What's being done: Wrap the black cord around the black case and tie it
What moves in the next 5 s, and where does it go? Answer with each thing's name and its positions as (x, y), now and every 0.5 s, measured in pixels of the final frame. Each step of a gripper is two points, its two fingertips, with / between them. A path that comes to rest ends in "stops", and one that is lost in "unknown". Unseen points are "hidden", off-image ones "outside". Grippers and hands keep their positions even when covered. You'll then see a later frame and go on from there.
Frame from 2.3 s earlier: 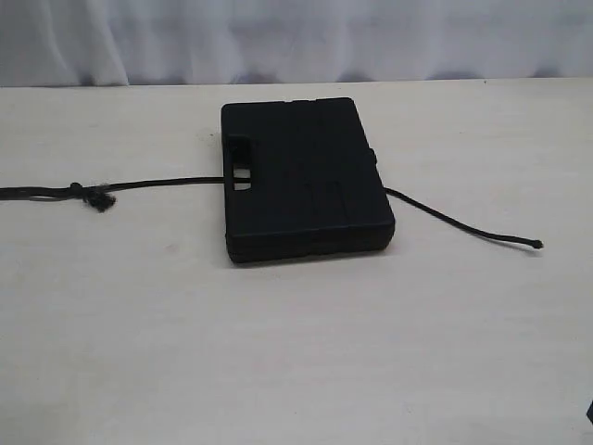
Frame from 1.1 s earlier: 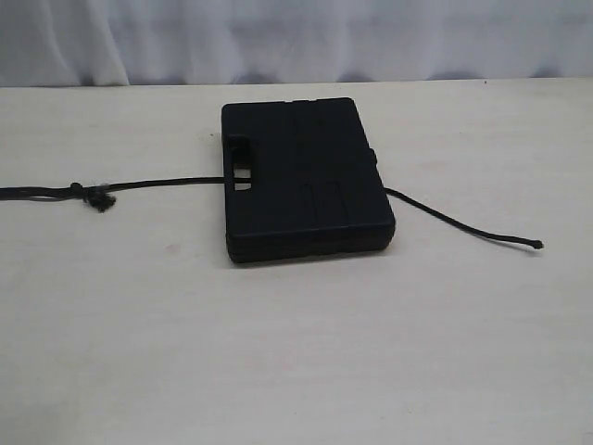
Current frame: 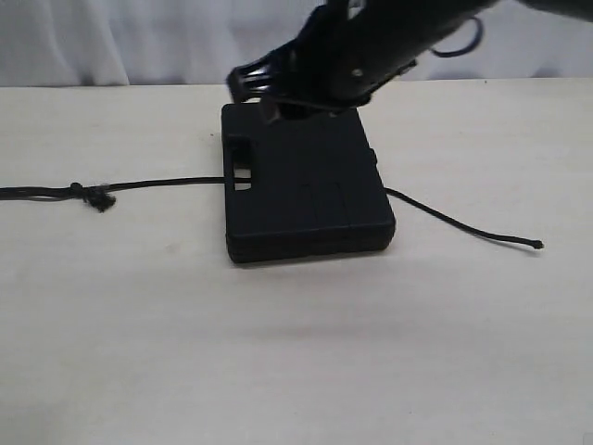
black plastic case: (306, 179) (306, 179) (306, 179) (306, 179) (304, 177) (313, 172) (300, 168) (279, 152) (279, 146) (304, 144) (309, 142)
black knotted cord: (236, 183) (236, 183) (236, 183) (236, 183) (235, 183) (233, 183) (211, 186) stops
robot's right gripper: (260, 121)/(302, 113) (188, 162)/(225, 151) (198, 177)/(231, 166) (210, 195)/(241, 184) (221, 190)/(236, 185) (230, 180)/(243, 175) (218, 141)/(235, 137) (241, 88)/(259, 92) (250, 85)/(265, 92) (300, 101)/(323, 103) (294, 96)/(317, 95)

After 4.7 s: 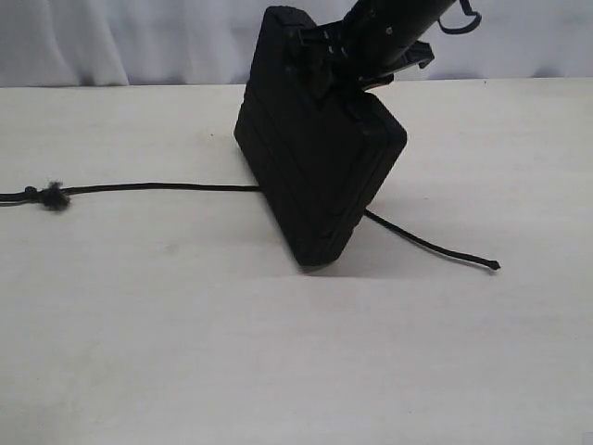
black plastic case: (316, 142) (304, 143) (303, 144) (302, 144) (337, 169) (343, 172) stops
black knotted cord: (209, 188) (209, 188) (209, 188) (209, 188) (221, 189) (228, 190) stops
robot's right gripper: (309, 101)/(332, 102) (286, 87)/(310, 87) (278, 83)/(302, 82) (282, 82)/(302, 82) (321, 92)/(343, 93) (322, 93)/(346, 93) (326, 84)/(355, 84) (326, 83)/(355, 83) stops

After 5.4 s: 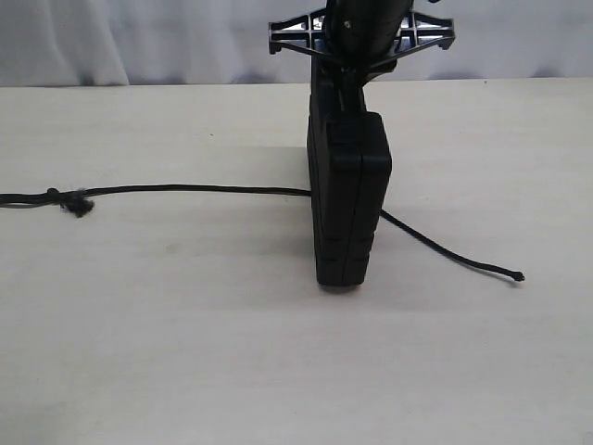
black knotted cord: (230, 190) (230, 190) (230, 190) (230, 190) (230, 190) (230, 190) (230, 190) (234, 186) (247, 186) (262, 195) (265, 197)
robot's left gripper: outside outside outside outside outside (21, 177)/(41, 204) (42, 184)/(62, 226) (68, 200)/(73, 210) (172, 209)/(188, 206) (143, 203)/(175, 202) (152, 218)/(187, 222)

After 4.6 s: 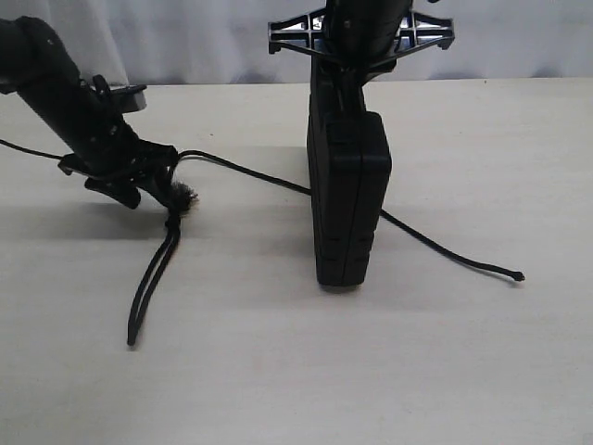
black knotted cord: (265, 197) (267, 198) (277, 202) (283, 200) (282, 199) (282, 199) (282, 199) (283, 197) (283, 190) (283, 183) (285, 173)
robot's left gripper: (139, 206)/(172, 205) (144, 218)/(178, 223) (223, 229)/(227, 226) (223, 218)/(230, 215) (169, 190)/(196, 209) (202, 190)/(184, 228) (231, 202)/(207, 238) (220, 222)/(217, 232) (210, 214)/(210, 224) (155, 152)/(160, 158) (187, 123)/(193, 127)

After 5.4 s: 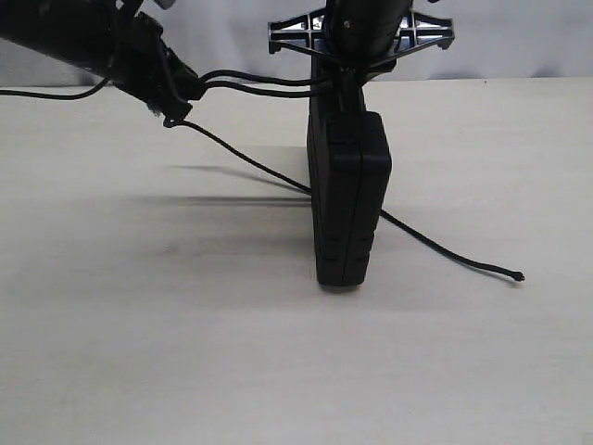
black knotted cord: (287, 166) (305, 167) (319, 168) (327, 170) (328, 173) (330, 176) (330, 177) (318, 182) (308, 186) (301, 191) (298, 193)
robot's left gripper: (199, 86)/(205, 94) (226, 77)/(233, 86) (277, 88)/(282, 99) (298, 90)/(304, 100) (296, 87)/(305, 103) (280, 96)/(294, 142) (213, 106)/(232, 145) (231, 137)/(245, 175) (214, 156)/(220, 197) (238, 182)/(245, 219) (279, 172)/(279, 172)

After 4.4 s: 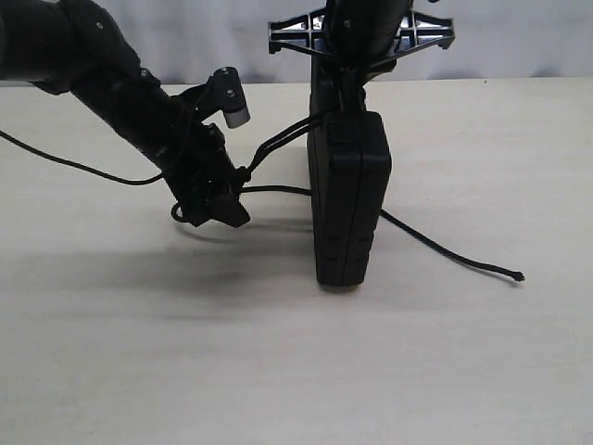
black knotted cord: (301, 190) (299, 192) (293, 200) (290, 205) (289, 208) (288, 206) (286, 198) (284, 188) (287, 183) (281, 176) (290, 179)
robot's left gripper: (238, 192)/(243, 229) (277, 177)/(277, 178) (280, 148)/(280, 148) (227, 182)/(242, 225) (215, 205)/(239, 243) (222, 242)/(243, 268) (231, 244)/(233, 247) (191, 195)/(193, 198) (200, 159)/(201, 162) (177, 141)/(178, 144) (190, 147)/(190, 151)

